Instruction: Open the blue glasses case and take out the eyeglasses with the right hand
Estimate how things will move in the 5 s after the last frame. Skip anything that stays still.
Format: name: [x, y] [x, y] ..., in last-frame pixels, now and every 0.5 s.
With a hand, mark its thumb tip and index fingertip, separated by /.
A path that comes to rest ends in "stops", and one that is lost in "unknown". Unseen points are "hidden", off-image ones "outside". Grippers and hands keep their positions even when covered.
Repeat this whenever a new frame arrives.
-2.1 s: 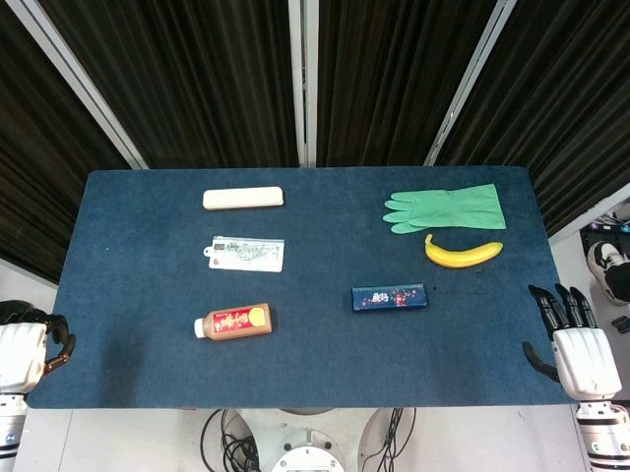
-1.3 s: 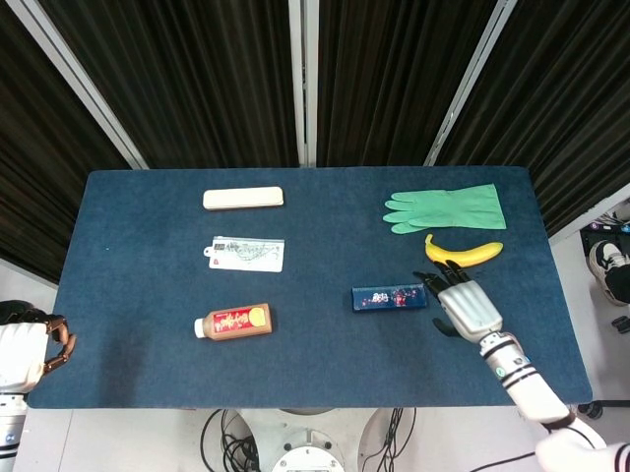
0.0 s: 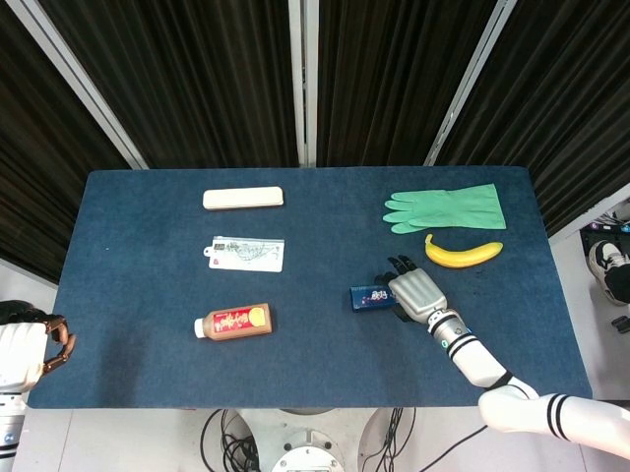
blue glasses case: [388, 296] [390, 300] [388, 288] [384, 284] [372, 283] [341, 277] [327, 262] [329, 265] [333, 265] [357, 285] [365, 295]
thin-framed eyeglasses: hidden [389, 300] [389, 300] [385, 299] [370, 296] [327, 282] [312, 266] [311, 267] [316, 266] [347, 267] [363, 275]
right robot hand: [393, 306]/[377, 279] [392, 298]/[378, 282] [391, 284]/[374, 251] [405, 293]/[382, 244] [401, 305]/[373, 257] [336, 313]/[305, 273] [310, 296]/[283, 271] [304, 293]/[274, 268] [309, 270]/[282, 241] [352, 268]/[332, 237] [376, 279]/[354, 248]

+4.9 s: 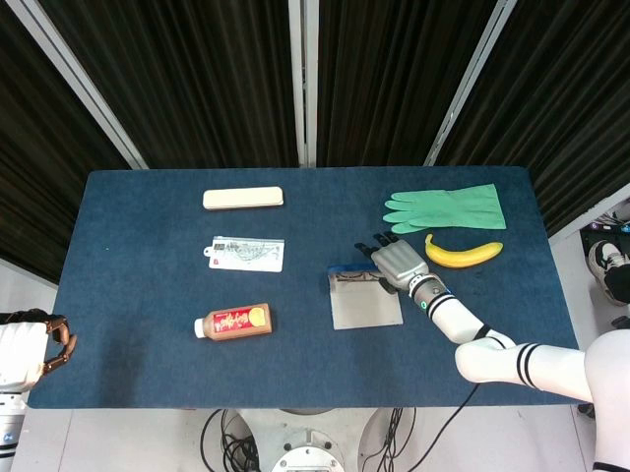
blue glasses case: [365, 295] [365, 295] [365, 295] [368, 289] [363, 281] stops
thin-framed eyeglasses: [363, 275] [363, 275] [363, 275] [363, 269] [360, 267] [361, 288] [367, 301] [367, 301] [367, 301] [368, 304] [352, 310]
right robot hand: [380, 280]/[356, 246] [360, 276]/[345, 256] [364, 272]/[353, 260] [363, 267]/[353, 253] [357, 261]/[349, 246] [357, 269]/[344, 243] [364, 278]/[343, 238] [372, 297]/[359, 280] [370, 301]/[362, 291] [367, 301]/[362, 294] [352, 308]/[348, 302]

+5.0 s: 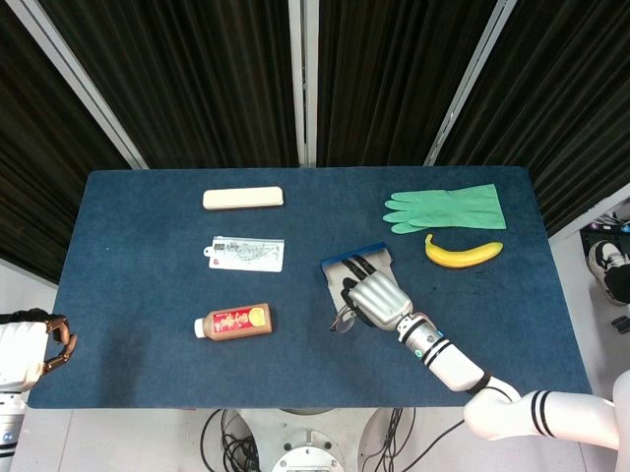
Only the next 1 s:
thin-framed eyeglasses: [352, 310] [297, 341] [288, 331]
right robot hand: [352, 308]/[348, 302] [293, 332]/[282, 323] [375, 307]/[344, 265]

